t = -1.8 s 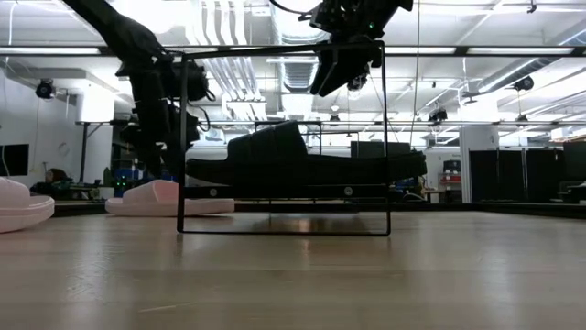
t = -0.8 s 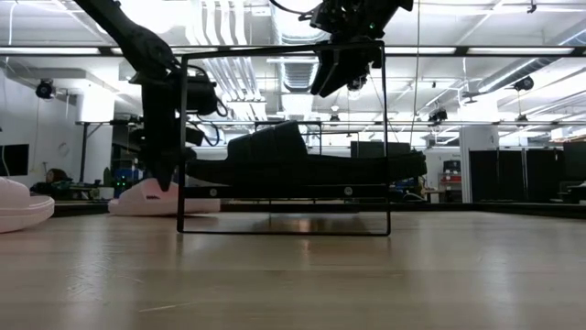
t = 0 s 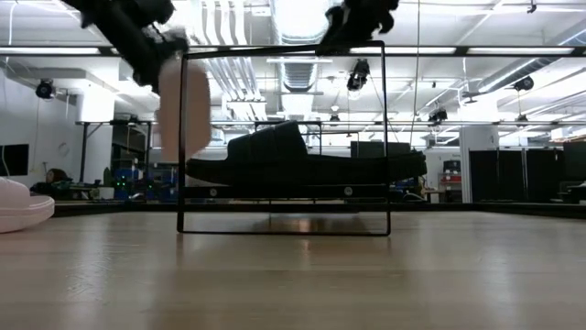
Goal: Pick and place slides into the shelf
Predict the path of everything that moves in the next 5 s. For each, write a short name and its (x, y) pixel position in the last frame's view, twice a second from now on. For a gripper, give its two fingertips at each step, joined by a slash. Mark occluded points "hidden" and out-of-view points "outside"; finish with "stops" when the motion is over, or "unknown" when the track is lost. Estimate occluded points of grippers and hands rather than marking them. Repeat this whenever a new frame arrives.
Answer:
pink slide sandal: (184, 108) (165, 25) (182, 25) (186, 21) (194, 24) (198, 20) (213, 31) (246, 64) (274, 92) (302, 121) (321, 142)
robot's left gripper: (186, 112)/(186, 112) (193, 8)/(193, 8) (206, 6)/(206, 6) outside outside outside outside outside outside (210, 5)/outside (215, 13)/(203, 3)
robot's right gripper: (324, 55)/(317, 55) (310, 19)/(301, 18) (298, 5)/outside (281, 20)/(271, 9) (272, 15)/(264, 6) (271, 14)/(267, 10) (270, 23)/(270, 22) (301, 41)/(300, 40) (338, 71)/(337, 69) (352, 117)/(351, 115) (366, 136)/(365, 135)

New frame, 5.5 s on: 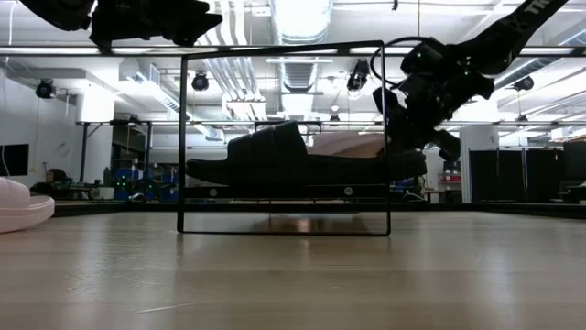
robot's left gripper: (218, 18)/(206, 7) (222, 24)/(210, 14) (222, 24)/(211, 14) (222, 24)/(211, 14) (222, 24)/(211, 14) (222, 25)/(211, 15) (216, 71)/(211, 50) (181, 101)/(179, 71) (88, 127)/(84, 90) (25, 169)/(13, 139) (8, 190)/outside
robot's right gripper: (376, 155)/(374, 154) (378, 167)/(373, 163) (383, 168)/(376, 164) (392, 169)/(382, 166) (384, 144)/(372, 137) (369, 143)/(358, 133) (341, 79)/(337, 76) (339, 72)/(336, 69) (339, 72)/(336, 69) (342, 80)/(339, 78) (344, 84)/(341, 82)

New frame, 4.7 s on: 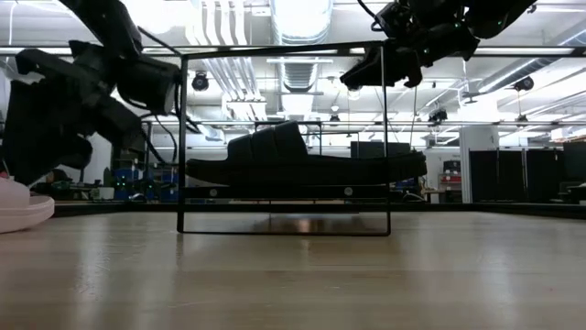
pink slide sandal: (13, 207) (11, 206) (8, 202) (14, 190) (29, 172) (64, 141) (128, 90) (192, 39) (235, 21) (272, 11) (305, 3)
robot's left gripper: (18, 178)/(4, 149) outside outside outside (24, 97)/(24, 97) (97, 71)/(97, 71) (131, 40)/(131, 40) (172, 1)/(172, 1) outside outside outside
robot's right gripper: (343, 83)/(340, 81) (344, 84)/(341, 82) (344, 84)/(341, 82) (344, 84)/(341, 82) (344, 84)/(341, 82) (344, 84)/(341, 82) (343, 73)/(341, 72) (343, 53)/(342, 54) (345, 1)/(342, 5) outside outside

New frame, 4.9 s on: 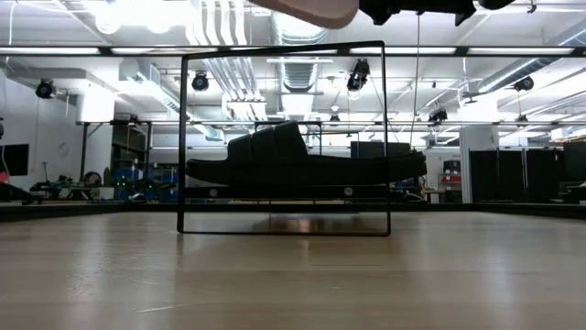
pink slide sandal: (302, 3) (315, 2) (329, 1) (324, 8) (315, 17) (306, 26) (289, 20) (270, 11) (255, 4) hidden hidden
robot's left gripper: outside outside outside outside outside (251, 19)/(246, 11) (253, 40)/(249, 35) (259, 41)/(259, 40) outside outside outside
robot's right gripper: outside outside/(342, 4) outside/(342, 2) (350, 12)/(349, 15) (359, 21)/(359, 24) (348, 25)/(348, 27) (341, 19)/(340, 21) (337, 5)/(335, 10) outside outside outside

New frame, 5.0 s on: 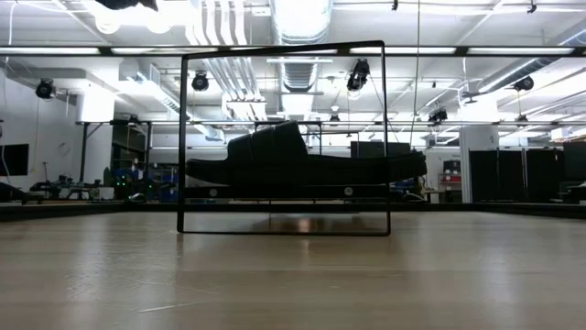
pink slide sandal: hidden hidden hidden hidden (313, 4) (311, 15) (308, 26) (308, 33) (305, 36) (307, 37) (273, 40)
robot's left gripper: outside outside outside outside outside outside (285, 13)/(286, 12) (278, 20)/(280, 19) (291, 33)/(293, 33) (290, 31)/(290, 31) (273, 29)/(273, 29)
robot's right gripper: outside outside outside outside outside (331, 21)/(332, 22) (328, 39)/(328, 39) (332, 45)/(332, 45) (326, 51)/(326, 51) (324, 42)/(327, 44) (323, 1)/outside

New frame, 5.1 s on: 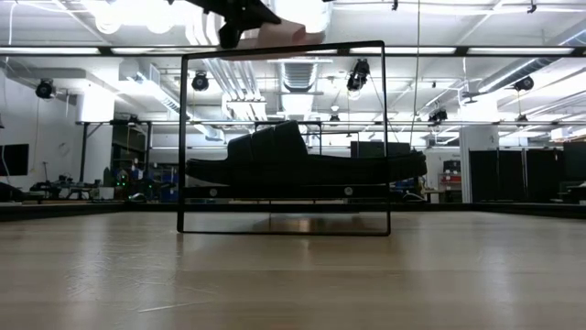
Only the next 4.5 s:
pink slide sandal: (266, 40) (269, 33) (273, 25) (275, 20) (280, 35) (292, 66) (295, 66) (305, 51) (313, 38) (311, 35)
robot's left gripper: (274, 23)/(274, 23) (272, 10)/(272, 10) (272, 4)/(272, 4) outside outside (251, 6)/outside (249, 37)/(244, 37) (250, 43)/(246, 47) (249, 49)/(245, 54) (250, 48)/(247, 54)
robot's right gripper: (322, 1)/outside (331, 15)/(325, 4) (316, 21)/(306, 1) (314, 27)/(308, 13) (311, 26)/(310, 25) (328, 50)/(327, 49) (339, 49)/(338, 48) (353, 21)/(352, 21) stops

